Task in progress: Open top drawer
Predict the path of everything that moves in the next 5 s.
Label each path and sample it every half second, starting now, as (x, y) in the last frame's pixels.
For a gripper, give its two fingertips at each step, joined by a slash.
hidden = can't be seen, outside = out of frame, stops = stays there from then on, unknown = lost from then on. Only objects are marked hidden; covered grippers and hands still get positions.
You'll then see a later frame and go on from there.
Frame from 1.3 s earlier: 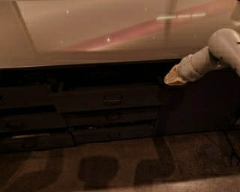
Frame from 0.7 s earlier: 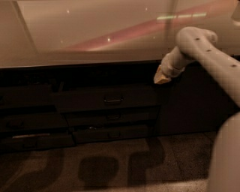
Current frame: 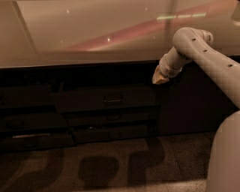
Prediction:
robot gripper with yellow fingers: (154, 84)/(152, 80) (155, 85)/(153, 82) (155, 87)/(154, 83) (156, 87)/(154, 83) (157, 85)/(156, 81) (158, 84)/(157, 80) (158, 85)/(157, 82) (158, 86)/(157, 82) (159, 87)/(157, 83) (160, 88)/(158, 84) (160, 90)/(158, 83)

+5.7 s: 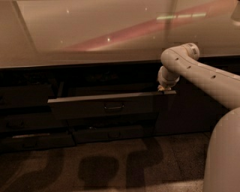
dark drawer with metal handle: (112, 96) (112, 103) (113, 111) (113, 111) (113, 111) (113, 111) (113, 111) (114, 118) (114, 123) (114, 127) (115, 131)
green chip bag: (102, 75) (102, 81) (102, 90) (102, 90) (102, 90) (102, 90) (102, 90) (102, 97) (103, 103) (103, 107) (103, 112)
robot gripper with yellow fingers: (160, 92)/(158, 81) (163, 100)/(158, 74) (165, 110)/(158, 76) (159, 111)/(152, 77) (154, 111)/(145, 78) (150, 113)/(140, 80) (150, 116)/(139, 84) (152, 127)/(140, 93) (154, 136)/(142, 101) (156, 144)/(144, 108) (158, 149)/(144, 111)

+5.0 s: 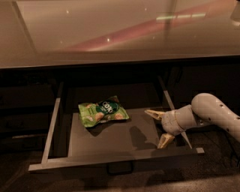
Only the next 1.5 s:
dark drawer with metal handle: (115, 131) (115, 134) (116, 141) (116, 141)
green chip bag: (103, 112) (103, 115) (104, 124) (104, 124)
robot gripper with yellow fingers: (158, 149)/(144, 111) (160, 155)/(145, 118) (166, 168)/(147, 126) (163, 166)/(146, 123)

